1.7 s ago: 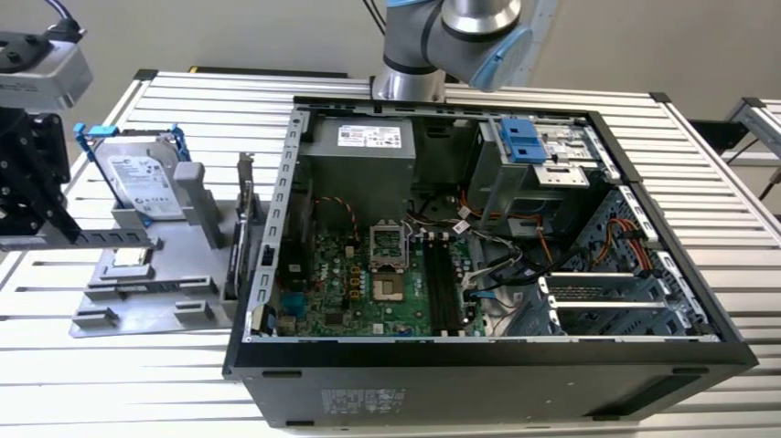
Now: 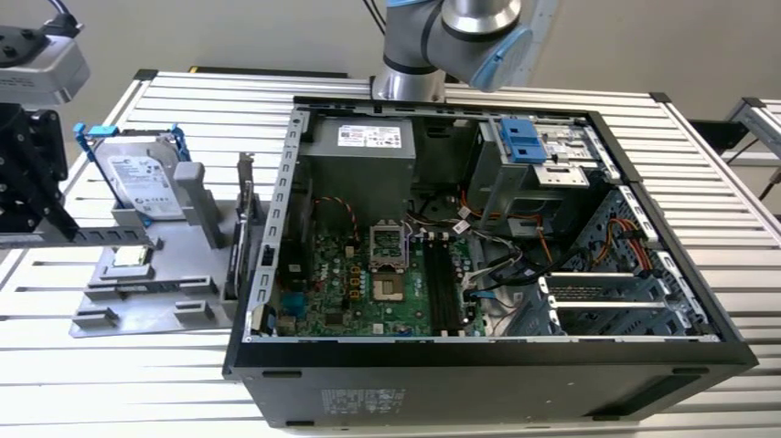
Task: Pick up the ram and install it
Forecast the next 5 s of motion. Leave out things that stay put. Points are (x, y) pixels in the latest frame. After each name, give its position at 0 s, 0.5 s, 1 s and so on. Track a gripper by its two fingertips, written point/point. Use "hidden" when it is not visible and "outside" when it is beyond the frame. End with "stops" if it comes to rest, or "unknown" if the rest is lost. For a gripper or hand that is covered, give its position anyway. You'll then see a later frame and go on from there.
RAM stick: (74, 237) (74, 236) (73, 235) (72, 234) (71, 232) (70, 230) (69, 228) (68, 226) (67, 225) stops
gripper: (64, 235)/(64, 235) (63, 234)/(63, 234) (63, 233)/(63, 233) (61, 232)/(61, 232) (59, 230)/(59, 230) (57, 228)/(57, 228) (55, 226)/(55, 226) (53, 225)/(53, 225) (51, 223)/(51, 223) (49, 221)/(49, 221) (46, 218)/(46, 218)

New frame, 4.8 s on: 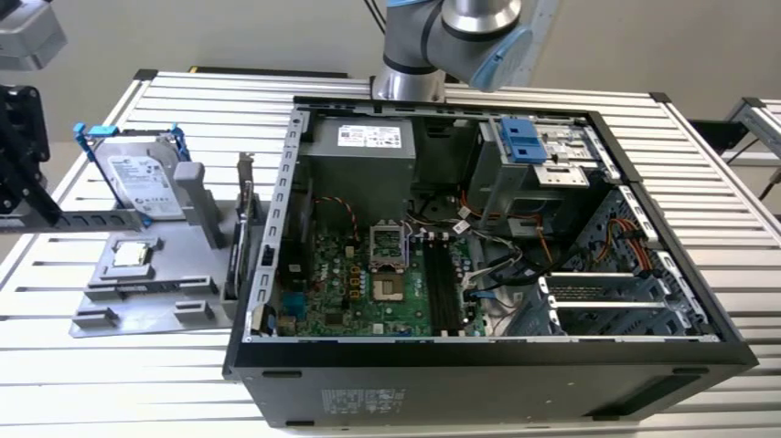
RAM stick: (66, 221) (63, 219) (61, 216) (58, 214) (56, 211) (53, 208) (49, 205) (46, 202) (44, 199) (41, 197) (37, 194)
gripper: (47, 219)/(47, 219) (44, 217)/(44, 217) (42, 214)/(42, 214) (39, 212)/(39, 212) (37, 210)/(37, 210) (33, 207)/(33, 207) (30, 203)/(30, 203) (26, 200)/(26, 200) (23, 197)/(23, 197) (20, 194)/(20, 194) (18, 192)/(18, 192)

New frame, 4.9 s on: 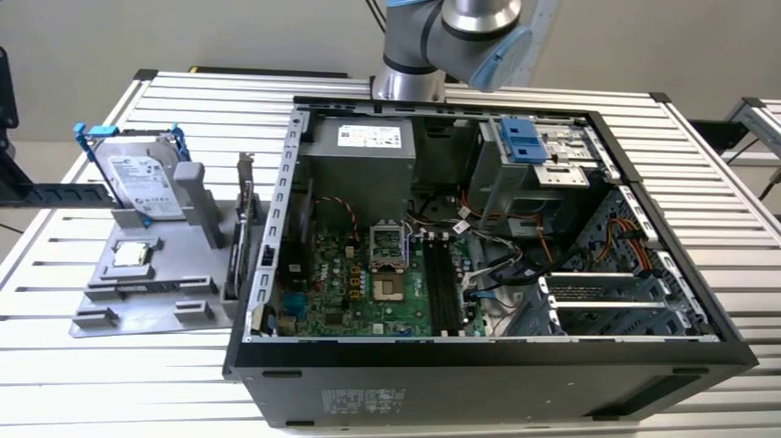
RAM stick: (38, 195) (36, 194) (36, 193) (38, 193) (41, 193) (45, 193) (50, 193) (55, 194) (60, 195) (66, 195) (72, 195)
gripper: (18, 192)/(18, 192) (17, 191)/(17, 191) (17, 191)/(17, 191) (20, 191)/(20, 191) (24, 191)/(24, 191) (30, 191)/(30, 191) (38, 191)/(38, 191) (44, 191)/(44, 191) (51, 191)/(51, 191) (59, 191)/(59, 191) (67, 191)/(67, 191)

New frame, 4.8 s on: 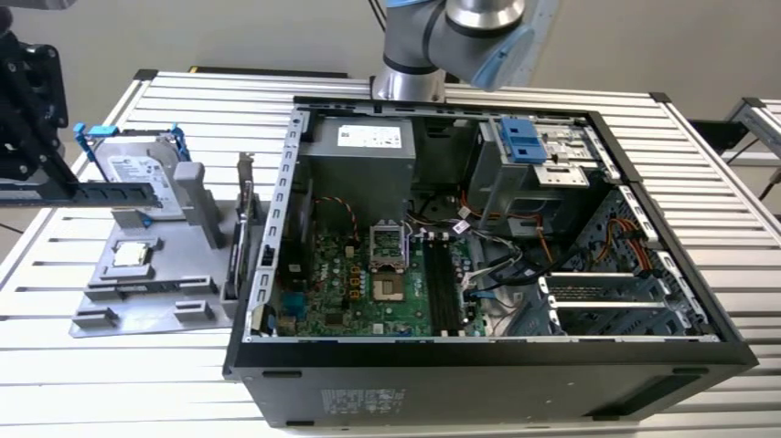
RAM stick: (70, 195) (76, 195) (83, 195) (93, 195) (102, 195) (113, 195) (123, 196) (134, 196) (145, 196) (156, 196) (168, 196)
gripper: (64, 191)/(64, 191) (72, 191)/(72, 191) (81, 191)/(81, 191) (92, 192)/(92, 192) (103, 192)/(103, 192) (114, 192)/(114, 192) (125, 192)/(125, 192) (135, 192)/(135, 192) (146, 192)/(146, 192) (157, 193)/(157, 193) (169, 193)/(169, 193)

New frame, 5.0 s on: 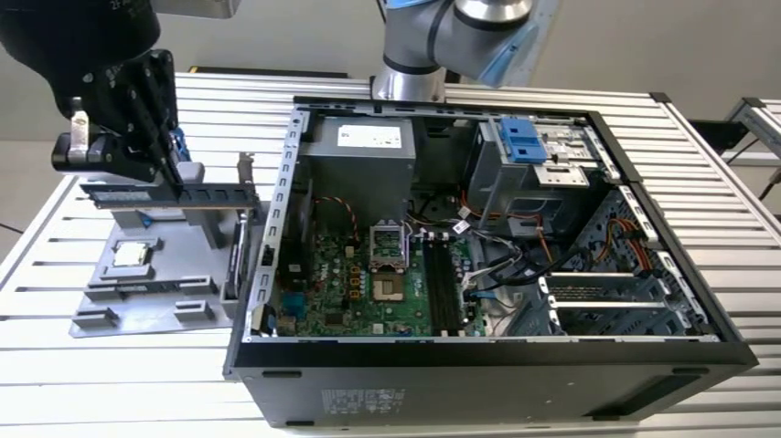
RAM stick: (168, 196) (181, 196) (192, 196) (203, 196) (213, 196) (222, 197) (232, 197) (243, 197) (254, 197) (267, 197) (275, 197)
gripper: (169, 193)/(169, 193) (181, 193)/(181, 193) (193, 193)/(193, 193) (205, 193)/(205, 193) (215, 193)/(215, 193) (224, 194)/(224, 194) (234, 194)/(234, 194) (245, 194)/(245, 194) (256, 194)/(256, 194) (267, 194)/(267, 194) (274, 194)/(274, 194)

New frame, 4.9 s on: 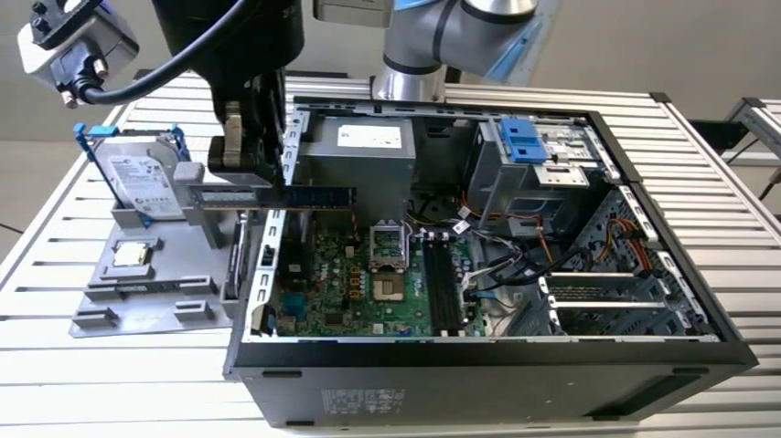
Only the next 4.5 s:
RAM stick: (273, 197) (281, 197) (288, 197) (295, 197) (303, 197) (310, 197) (316, 197) (325, 197) (332, 198) (339, 198)
gripper: (273, 194)/(273, 194) (280, 194)/(280, 194) (288, 194)/(288, 194) (295, 195)/(295, 195) (302, 195)/(302, 195) (310, 195)/(310, 195) (316, 195)/(316, 195) (323, 195)/(323, 195) (331, 195)/(331, 195) (338, 195)/(338, 195)

